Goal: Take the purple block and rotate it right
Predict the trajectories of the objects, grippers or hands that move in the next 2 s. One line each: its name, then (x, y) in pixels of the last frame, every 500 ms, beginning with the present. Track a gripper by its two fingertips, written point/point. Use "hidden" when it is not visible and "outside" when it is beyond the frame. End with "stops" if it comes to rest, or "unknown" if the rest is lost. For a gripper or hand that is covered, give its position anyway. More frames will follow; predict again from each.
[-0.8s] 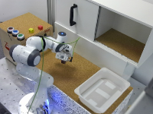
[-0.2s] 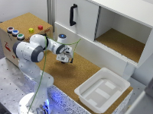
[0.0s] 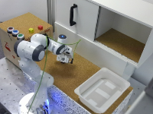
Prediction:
purple block: (63, 62) (63, 62) hidden hidden (71, 60)
robot gripper: (61, 62)/(65, 62) (62, 61)/(66, 62) (64, 60)/(66, 62) (67, 59)/(68, 62) (71, 58)/(70, 62)

